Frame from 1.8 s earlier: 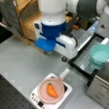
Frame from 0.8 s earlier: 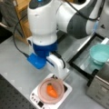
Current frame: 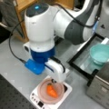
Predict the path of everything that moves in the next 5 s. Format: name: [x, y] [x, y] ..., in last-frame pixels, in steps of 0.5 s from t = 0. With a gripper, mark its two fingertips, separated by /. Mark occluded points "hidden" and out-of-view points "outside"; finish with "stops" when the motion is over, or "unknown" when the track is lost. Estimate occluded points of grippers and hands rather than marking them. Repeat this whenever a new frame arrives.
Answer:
gripper: [41, 71]/[53, 80] [41, 71]/[53, 80] [41, 71]/[53, 80] [42, 70]/[52, 80] [43, 66]/[42, 81] [41, 65]/[31, 78] [40, 69]/[26, 81] [46, 77]/[31, 89] [56, 85]/[42, 98] [54, 87]/[40, 99] [53, 85]/[40, 96]

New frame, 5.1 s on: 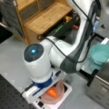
orange toy carrot: [52, 91] [52, 91] [52, 92] [51, 92] [51, 89] [48, 78] [47, 71] [47, 66] [49, 60] [59, 53] [70, 47]
gripper: [54, 85]/[41, 96] [55, 86]/[42, 96] [54, 87]/[44, 95] [52, 89]/[46, 94] [52, 87]/[46, 92] [49, 75]/[42, 80] [48, 68]/[41, 73] [48, 62]/[40, 67] [49, 56]/[42, 62] [60, 49]/[53, 55] [70, 43]/[64, 49]

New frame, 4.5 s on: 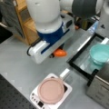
orange toy carrot: [59, 53] [70, 47] [81, 46] [92, 45] [99, 46] [102, 46] [104, 47] [102, 51] [100, 54] [98, 53] [98, 53]
gripper: [60, 49]/[53, 55] [70, 43]/[64, 49] [80, 41]/[74, 46] [91, 41]/[85, 46] [97, 42]/[92, 47] [100, 43]/[95, 47] [104, 44]/[99, 48] [104, 43]/[99, 47] [105, 41]/[97, 47] [105, 40]/[94, 48] [103, 39]/[94, 48]

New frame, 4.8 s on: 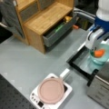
gripper: [104, 40]/[94, 48] [97, 33]/[92, 43] [79, 18]/[82, 28] [78, 18]/[81, 28] [78, 18]/[81, 28] [78, 18]/[81, 28] [78, 18]/[81, 28] [78, 18]/[81, 28] [76, 18]/[82, 28] [61, 23]/[76, 30] [62, 28]/[77, 32]

